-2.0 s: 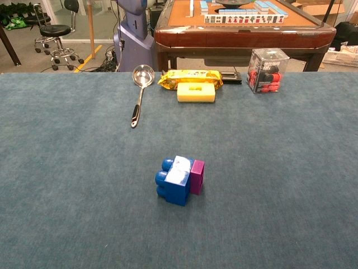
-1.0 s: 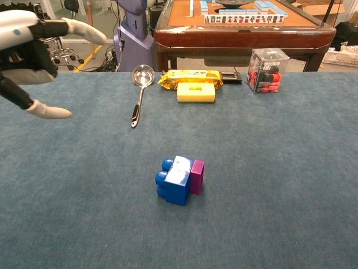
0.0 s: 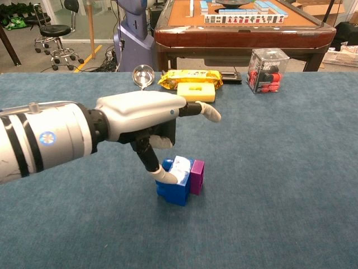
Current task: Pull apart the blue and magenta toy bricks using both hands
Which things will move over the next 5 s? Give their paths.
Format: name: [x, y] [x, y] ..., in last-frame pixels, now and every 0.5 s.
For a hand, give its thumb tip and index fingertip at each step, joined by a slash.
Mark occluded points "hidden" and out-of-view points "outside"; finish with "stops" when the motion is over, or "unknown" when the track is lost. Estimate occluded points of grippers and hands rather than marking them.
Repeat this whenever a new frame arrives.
blue toy brick: [175, 180] [175, 180] [175, 180] [175, 180] [175, 180] [174, 178] [173, 177] [171, 178] [168, 167] [161, 142] [157, 118]
magenta toy brick: [194, 177] [194, 177] [194, 177] [194, 177] [194, 177] [194, 177] [192, 177] [190, 178] [188, 166] [179, 136] [173, 110]
left robot hand: [176, 181]/[219, 119] [183, 188]/[225, 131] [178, 193]/[222, 140] [175, 195]/[214, 150] [173, 194]/[202, 156] [169, 192]/[195, 158] [166, 190]/[189, 159] [163, 192]/[185, 159] [161, 181]/[181, 147] [154, 156]/[168, 119] [151, 132]/[160, 94]

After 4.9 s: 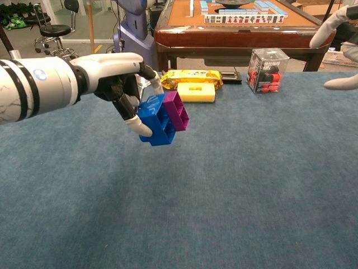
blue toy brick: [157, 120] [157, 110] [158, 103] [165, 94] [176, 79] [179, 75] [183, 74] [185, 73] [185, 74] [185, 74] [184, 78]
magenta toy brick: [173, 112] [172, 102] [173, 94] [180, 83] [189, 66] [192, 61] [196, 60] [198, 59] [198, 58] [198, 57] [200, 53]
left robot hand: [150, 134]/[160, 96] [152, 124]/[159, 86] [155, 116]/[158, 79] [164, 104]/[162, 71] [176, 88]/[169, 59] [180, 83]/[171, 55] [183, 82]/[175, 53] [185, 82]/[177, 52] [185, 83]/[177, 53] [185, 82]/[175, 53] [185, 85]/[174, 56]
right robot hand: [326, 85]/[312, 46] [272, 82]/[263, 51] [234, 77]/[228, 52] [221, 65]/[214, 44] [213, 49]/[206, 32] [209, 45]/[203, 30] [201, 49]/[197, 35] [196, 49]/[192, 38] [192, 50]/[188, 39] [191, 48]/[186, 39] [193, 44]/[189, 35]

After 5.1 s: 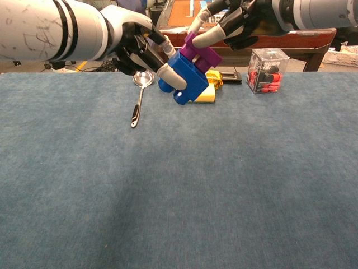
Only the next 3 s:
blue toy brick: [183, 78] [169, 98] [150, 128] [146, 150] [146, 154] stops
magenta toy brick: [200, 53] [216, 63] [243, 95] [244, 134] [236, 156] stops
left robot hand: [185, 86]/[173, 57] [168, 110]/[165, 77] [144, 141]/[152, 105] [133, 158]/[154, 107] [92, 139]/[112, 78] [21, 103]/[32, 29] outside
right robot hand: [194, 43]/[190, 34] [214, 57]/[207, 46] [240, 94]/[231, 82] [255, 118]/[234, 83] [290, 102]/[266, 54] [349, 70]/[335, 38] outside

